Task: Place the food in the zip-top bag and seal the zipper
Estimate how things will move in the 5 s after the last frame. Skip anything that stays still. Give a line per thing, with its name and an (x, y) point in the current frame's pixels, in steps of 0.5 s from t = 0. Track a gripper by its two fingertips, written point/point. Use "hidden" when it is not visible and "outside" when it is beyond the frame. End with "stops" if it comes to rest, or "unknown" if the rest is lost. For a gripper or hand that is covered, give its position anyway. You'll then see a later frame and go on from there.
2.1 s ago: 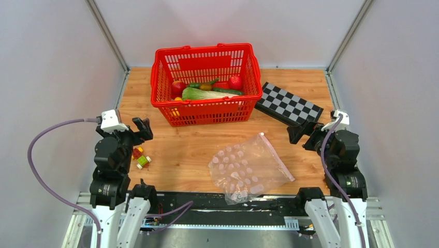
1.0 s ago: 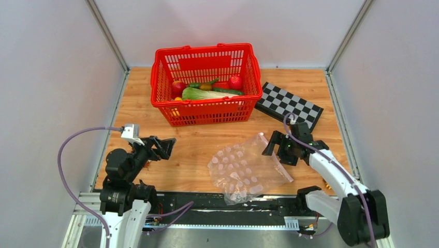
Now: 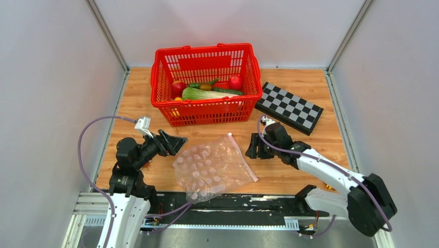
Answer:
clear zip-top bag: (213, 168) (212, 168) (211, 167) (212, 165) (214, 164) (211, 166) (207, 172) (205, 173) stops
robot's left gripper: (174, 138)/(186, 138) (176, 140)/(188, 140) (175, 138)/(186, 139) (192, 149)/(203, 154) (210, 149)/(222, 155) (215, 148)/(227, 153) (220, 149)/(232, 153) (218, 151)/(231, 155) (221, 151)/(230, 154) (223, 153)/(229, 155) (217, 152)/(232, 158)
robot's right gripper: (246, 154)/(255, 154) (238, 165)/(241, 164) (237, 161)/(237, 161) (236, 162)/(236, 162) (235, 162)/(235, 162) (233, 166)/(233, 165) (228, 174)/(228, 173) (226, 173)/(227, 172) stops

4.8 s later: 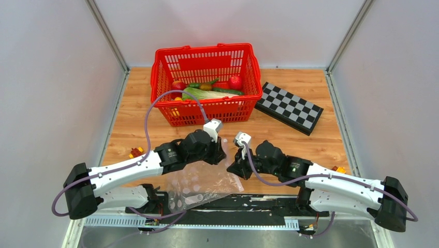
clear zip-top bag: (203, 175) (202, 175) (203, 174) (205, 173) (203, 170) (203, 166) (204, 162) (205, 158) (206, 153) (208, 151) (209, 151)
robot's left gripper: (223, 155)/(225, 156) (217, 151)/(234, 158) (220, 153)/(233, 158) (228, 156)/(230, 157) (226, 153)/(226, 153) (222, 148)/(222, 148) (222, 147)/(222, 147) (216, 145)/(225, 151) (214, 144)/(223, 150) (214, 151)/(214, 151) (213, 148)/(214, 148)
robot's right gripper: (227, 170)/(227, 169) (227, 173)/(227, 172) (228, 172)/(228, 172) (230, 169)/(230, 168) (227, 173)/(236, 159) (237, 155)/(251, 148) (229, 158)/(237, 155) (227, 153)/(228, 153) (226, 147)/(226, 147) (231, 150)/(231, 150) (235, 151)/(235, 151)

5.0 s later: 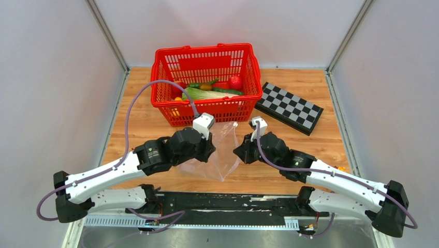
clear zip-top bag: (209, 151) (208, 152) (204, 149) (203, 150) (203, 150) (206, 150) (207, 150) (190, 143) (189, 132) stops
green napa cabbage: (209, 96) (209, 96) (209, 96) (209, 96) (211, 96) (229, 99) (239, 101) stops
red plastic basket: (206, 84) (206, 84) (206, 84) (206, 84) (208, 84) (227, 86) (237, 86) stops
folded checkerboard: (289, 108) (289, 108) (289, 108) (289, 108) (289, 108) (304, 109) (313, 110) stops
robot's left gripper: (213, 148)/(215, 148) (216, 151)/(216, 151) (203, 144)/(203, 144) (203, 146)/(203, 146) (204, 147)/(204, 147) (203, 147)/(203, 147) (202, 148)/(202, 148) (174, 139)/(174, 139) (157, 115)/(157, 115) (145, 114)/(145, 114) (159, 118)/(159, 118)
robot's right gripper: (234, 151)/(235, 151) (230, 152)/(230, 152) (232, 149)/(235, 147) (243, 79)/(254, 76) (233, 87)/(244, 85) (257, 92)/(269, 92) (257, 86)/(272, 86) (247, 90)/(263, 90) (242, 91)/(258, 97) (245, 93)/(259, 104) (246, 95)/(259, 103)

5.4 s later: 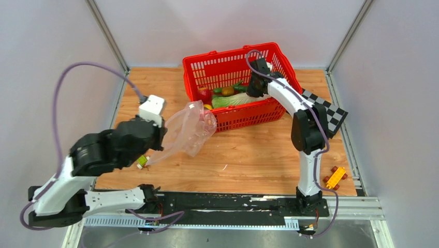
clear zip-top bag: (185, 132) (201, 147) (209, 160) (216, 146) (213, 138) (207, 132) (191, 131) (184, 133) stops
green napa cabbage: (239, 101) (241, 99) (240, 99) (239, 97) (236, 93) (234, 90) (234, 90) (234, 90) (234, 90) (233, 89) (232, 85)
red plastic basket: (240, 86) (239, 86) (240, 86) (240, 86) (239, 82) (238, 79) stops
robot's left gripper: (168, 129)/(168, 129) (191, 146)/(191, 146) (196, 150)/(196, 150) (197, 126)/(197, 126) (196, 111)/(196, 111) (194, 114)/(194, 114) (169, 124)/(169, 124) (176, 132)/(176, 132) (181, 136)/(181, 136) stops
robot's right gripper: (249, 94)/(251, 94) (241, 78)/(255, 81) (240, 91)/(253, 99) (239, 81)/(250, 91) (237, 87)/(250, 95) (237, 89)/(250, 98) (236, 87)/(247, 100) (238, 90)/(244, 97) (241, 92)/(242, 93) (236, 89)/(243, 95) (237, 91)/(238, 91)

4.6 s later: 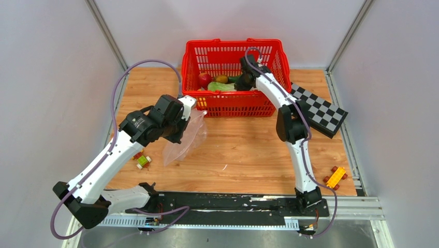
clear zip-top bag: (185, 136) (185, 136) (185, 136) (190, 135) (190, 135) (190, 135) (194, 135) (194, 135) (196, 134) (198, 134) (200, 133)
green napa cabbage: (233, 88) (232, 84) (232, 80) (238, 56) (258, 84) (250, 155) (248, 168) (250, 173) (247, 173) (242, 172) (238, 171)
robot's left gripper: (181, 136)/(181, 136) (181, 136)/(181, 136) (181, 136)/(181, 136) (185, 136)/(185, 136) (184, 136)/(184, 136) (183, 135)/(183, 135) (188, 136)/(188, 136) (189, 136)/(189, 136) (190, 136)/(190, 136) (190, 136)/(190, 136) (198, 134)/(198, 134)
robot's right gripper: (237, 90)/(238, 91) (238, 91)/(239, 92) (237, 79)/(238, 79) (242, 59)/(243, 59) (264, 86)/(264, 85) (257, 156)/(257, 156) (250, 166)/(254, 164) (243, 171)/(262, 167) (240, 178)/(259, 180) (242, 177)/(253, 177) (238, 189)/(243, 181)

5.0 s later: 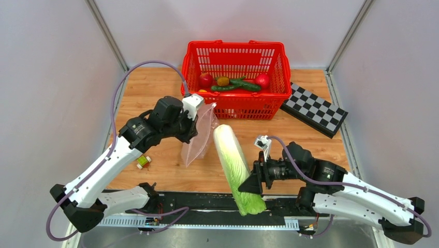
clear zip-top bag: (200, 133) (207, 133) (207, 133) (207, 135) (211, 140) (215, 146) (222, 143) (226, 134) (223, 140) (224, 141) (226, 143)
green napa cabbage: (238, 171) (230, 171) (230, 171) (233, 171) (234, 176) (235, 181) (237, 174) (239, 160) (237, 162) (233, 161) (229, 162)
robot's left gripper: (197, 134)/(197, 134) (201, 135)/(201, 135) (200, 133)/(200, 133) (216, 142)/(216, 142) (220, 146)/(220, 146) (220, 147)/(220, 147) (227, 151)/(227, 151) (225, 156)/(225, 156) (231, 157)/(231, 157) (227, 149)/(227, 149) (228, 143)/(228, 143)
robot's right gripper: (239, 188)/(244, 181) (231, 191)/(235, 182) (234, 186)/(240, 178) (235, 185)/(242, 178) (241, 176)/(251, 170) (239, 191)/(246, 183) (238, 185)/(245, 176) (236, 169)/(244, 164) (231, 170)/(238, 165) (235, 168)/(246, 158) (242, 165)/(252, 162)

